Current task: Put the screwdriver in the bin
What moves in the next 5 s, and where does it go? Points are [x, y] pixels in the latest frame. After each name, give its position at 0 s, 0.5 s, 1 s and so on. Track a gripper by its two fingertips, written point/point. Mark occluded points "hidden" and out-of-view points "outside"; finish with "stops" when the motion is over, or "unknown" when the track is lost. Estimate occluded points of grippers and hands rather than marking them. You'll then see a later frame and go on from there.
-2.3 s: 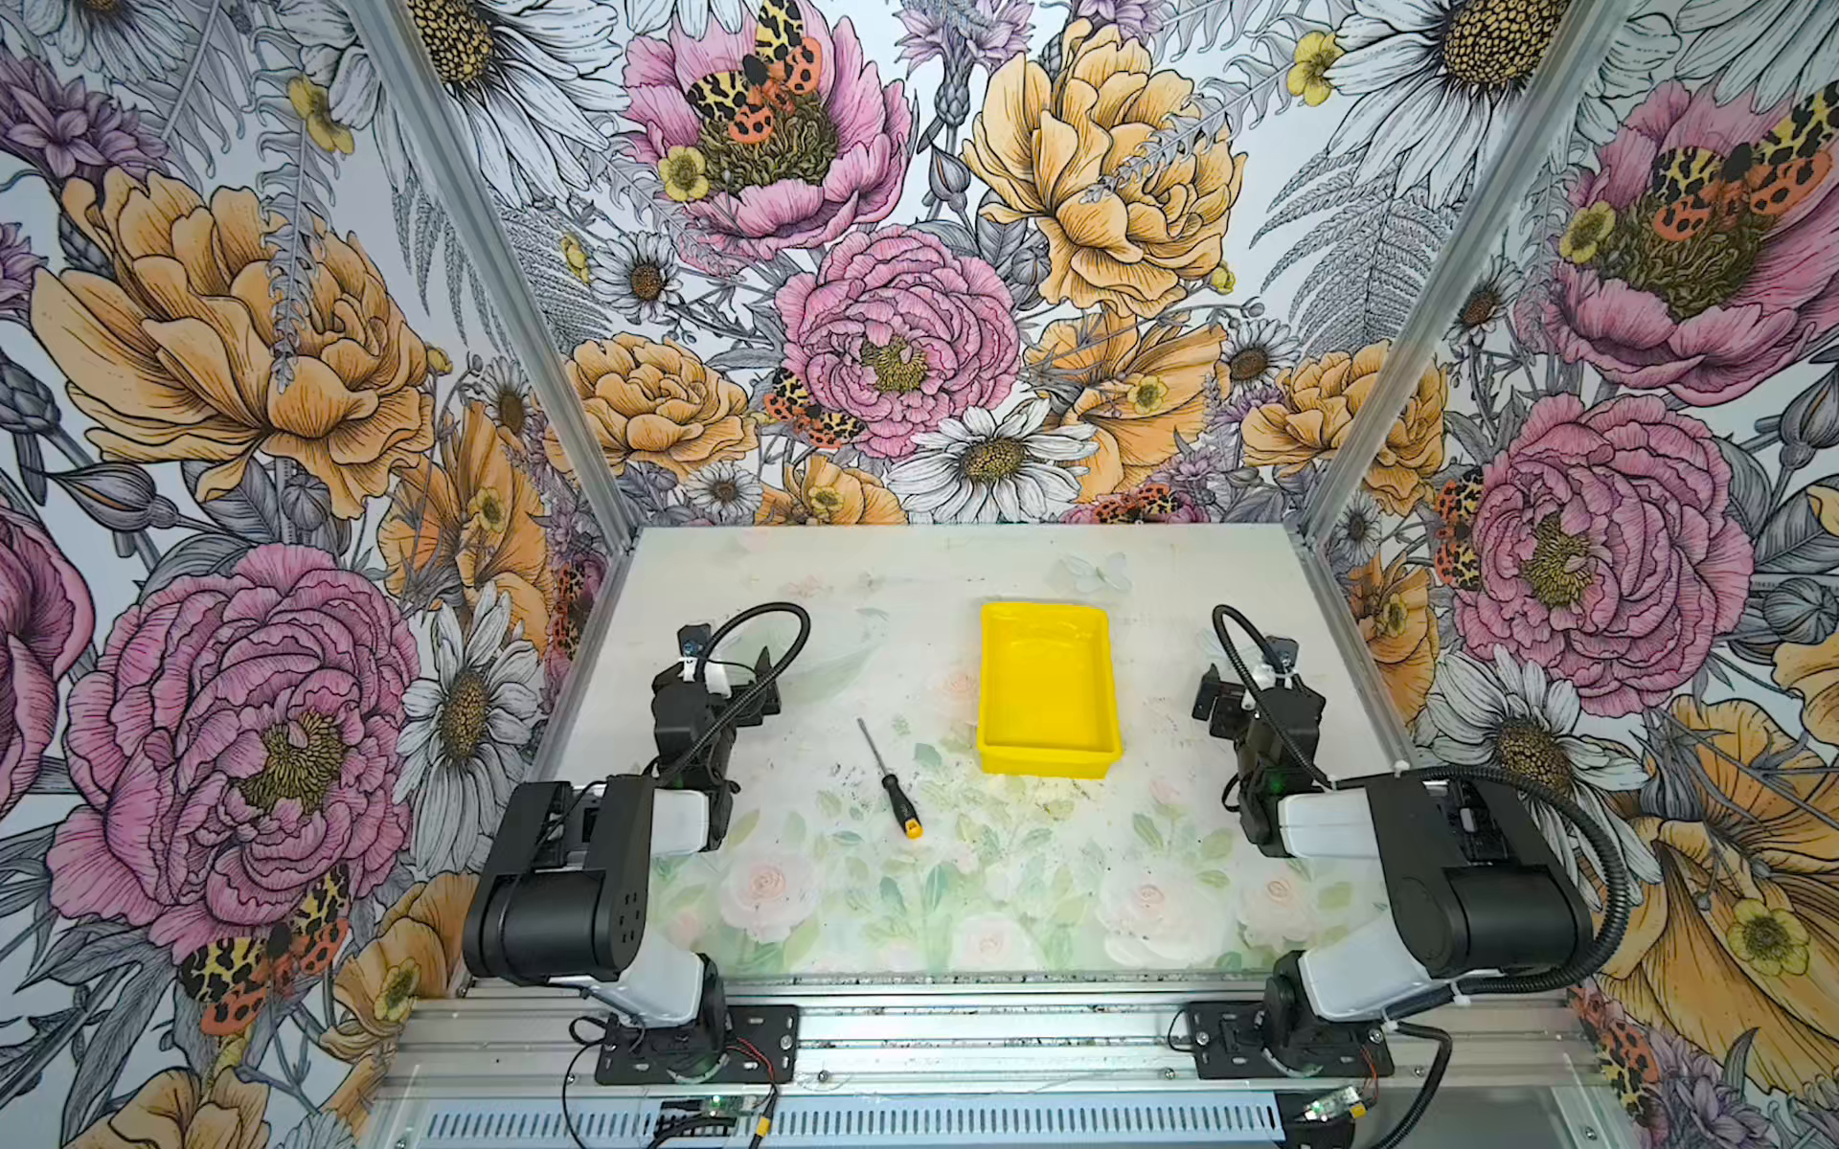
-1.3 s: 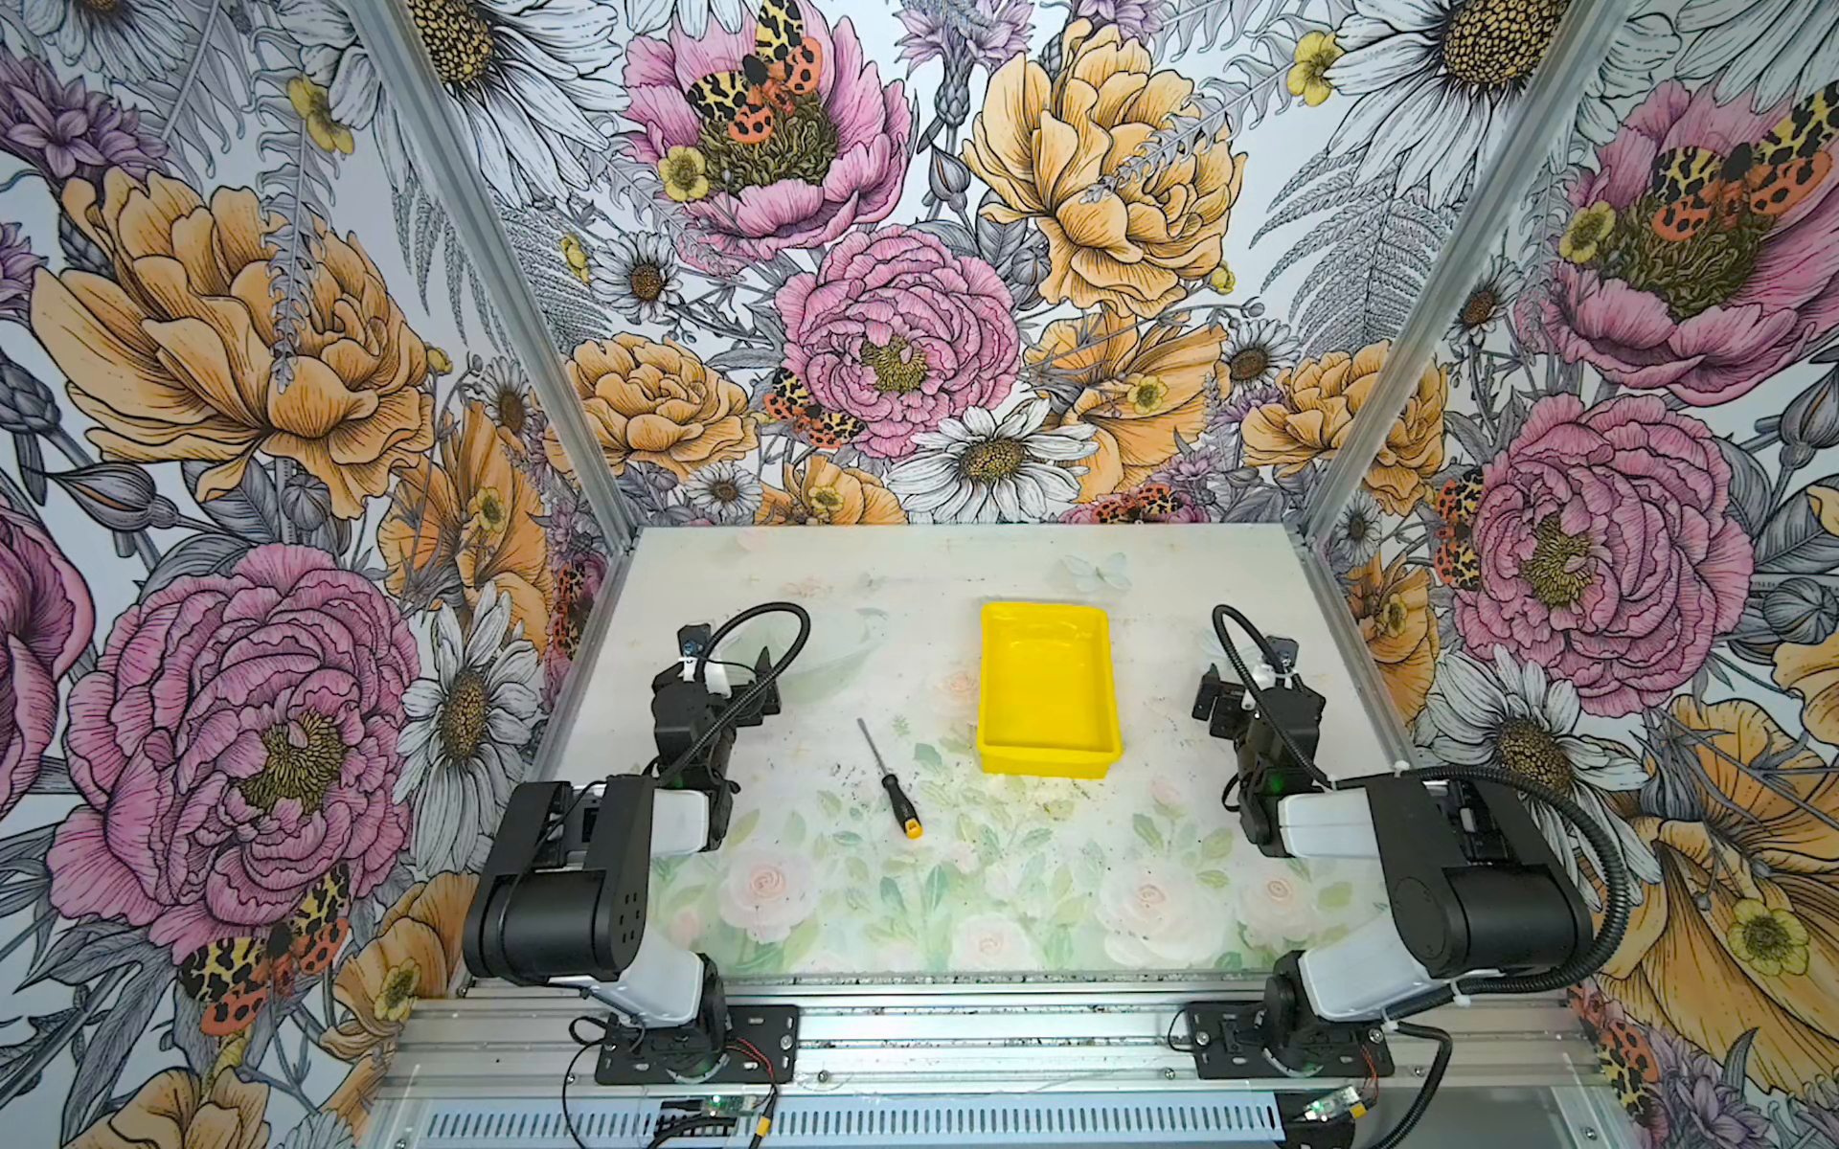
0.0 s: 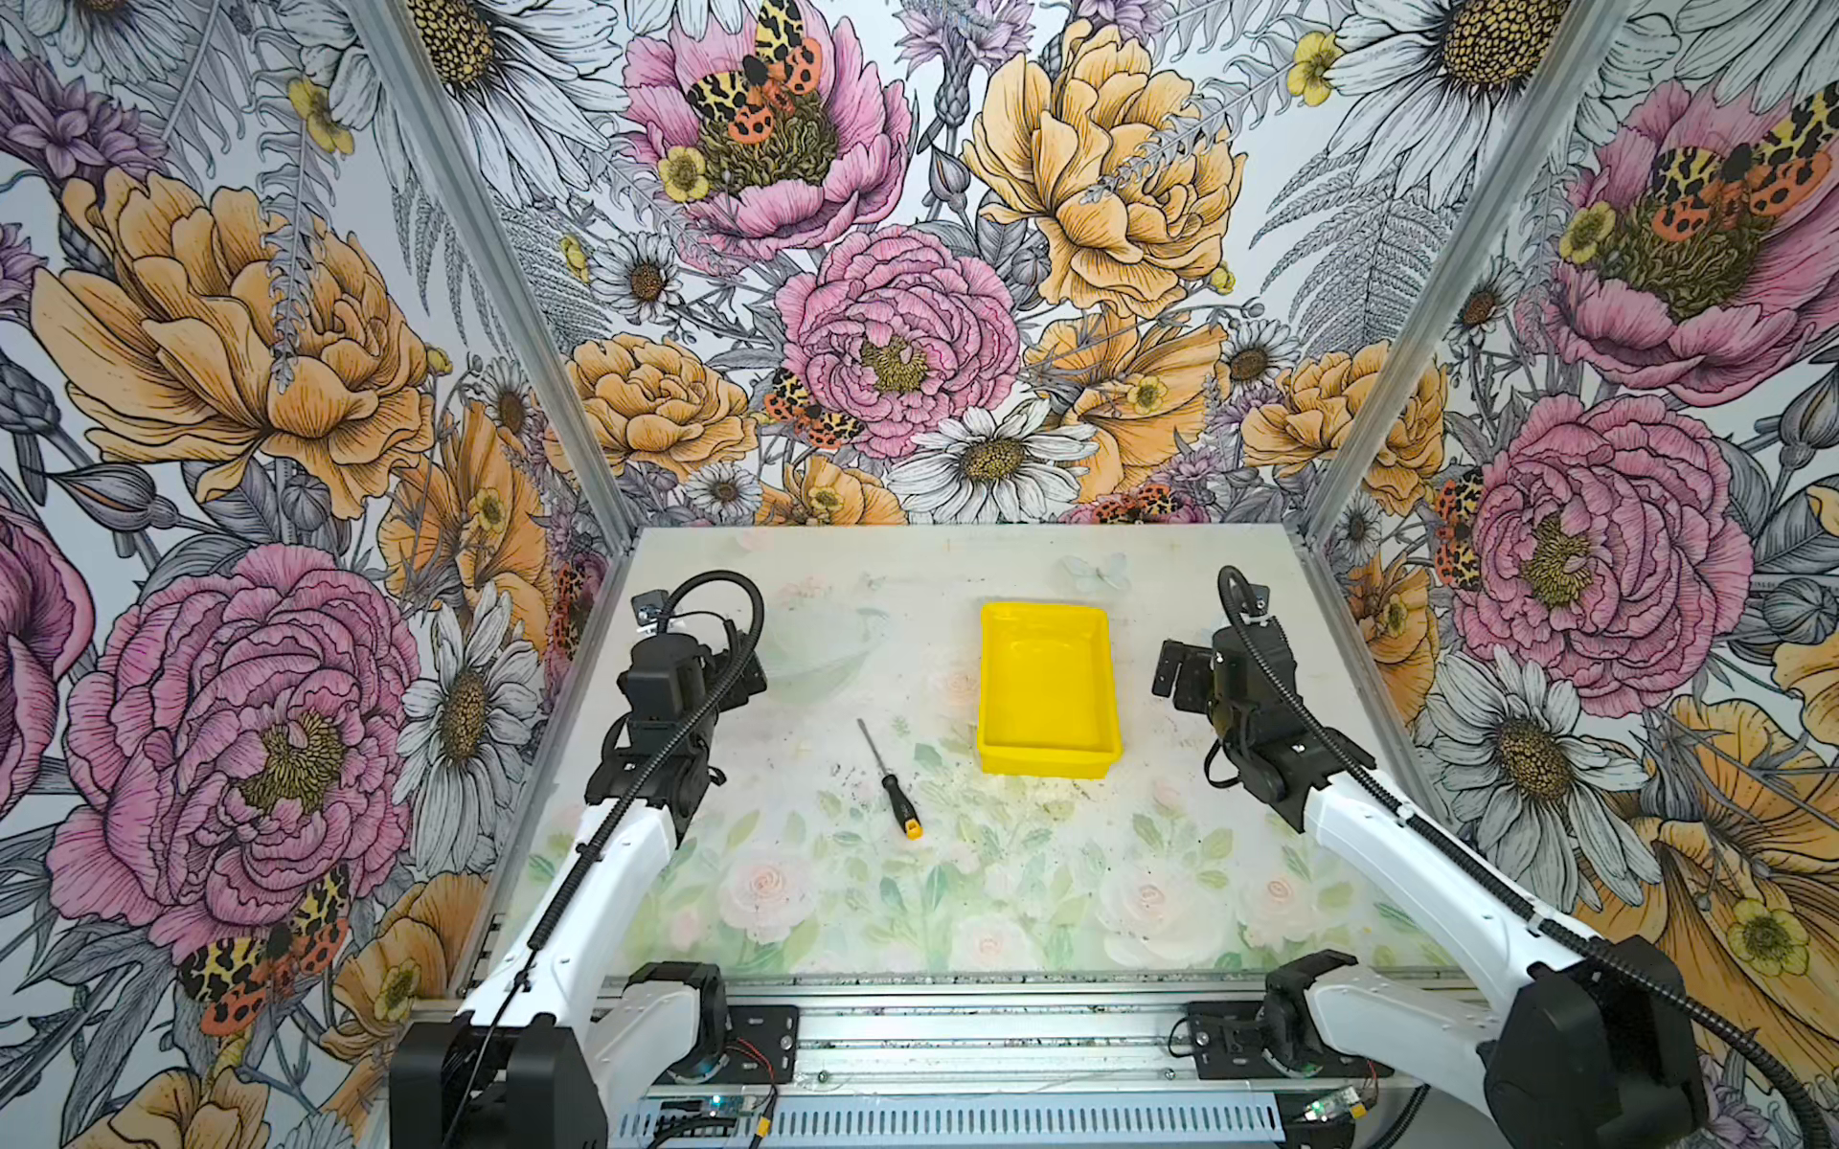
left gripper: [670, 641]/[739, 635] [733, 689]/[800, 689] [794, 738]/[863, 733] [853, 784]/[924, 773] [872, 803]/[931, 791] [882, 809]/[922, 799] [898, 794]/[916, 789] [933, 720]/[950, 717] [990, 685]/[1007, 684] [1025, 688]/[1042, 688] [1030, 705]/[1047, 705]
right gripper: [1167, 649]/[1233, 649] [1123, 677]/[1175, 659] [1104, 695]/[1149, 674] [1094, 705]/[1135, 687] [1085, 712]/[1129, 696] [1080, 716]/[1126, 700] [1081, 711]/[1127, 696] [1083, 715]/[1129, 698] [1089, 718]/[1135, 703] [1097, 722]/[1143, 708] [1103, 723]/[1149, 710]

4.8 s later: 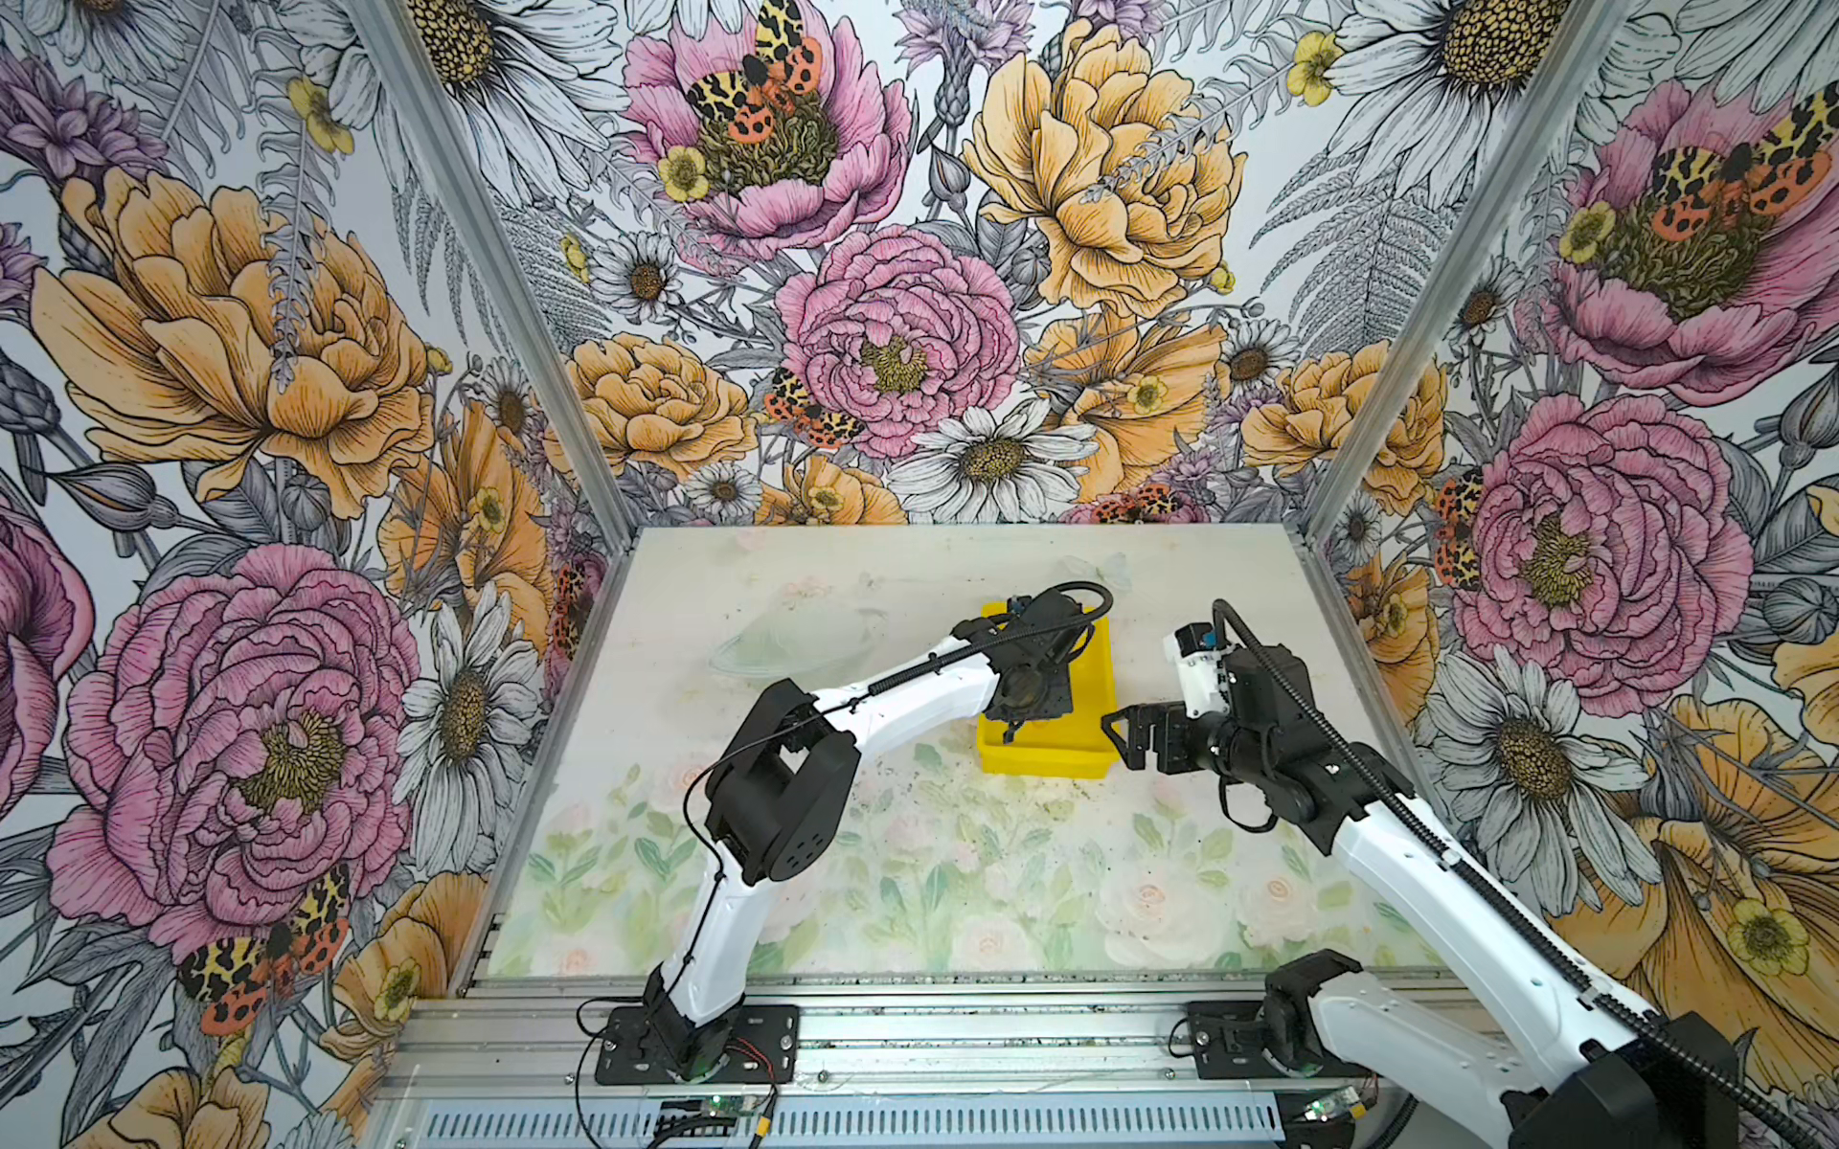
left gripper: [1029, 698]/[1046, 698] [1031, 715]/[1049, 715] [1027, 721]/[1052, 721] [1019, 721]/[1059, 721] [1009, 699]/[1061, 700] [956, 673]/[1011, 676] [813, 705]/[875, 709] [704, 745]/[773, 742] [689, 738]/[758, 735] [683, 693]/[752, 691] [694, 664]/[763, 661]
right gripper: [1100, 724]/[1146, 710] [1106, 721]/[1152, 710] [1108, 720]/[1154, 709] [1110, 719]/[1156, 707] [1117, 714]/[1163, 706] [1139, 704]/[1191, 701] [1208, 697]/[1268, 706] [1239, 742]/[1308, 747] [1219, 739]/[1288, 742] [1202, 703]/[1271, 706] [1206, 664]/[1275, 669]

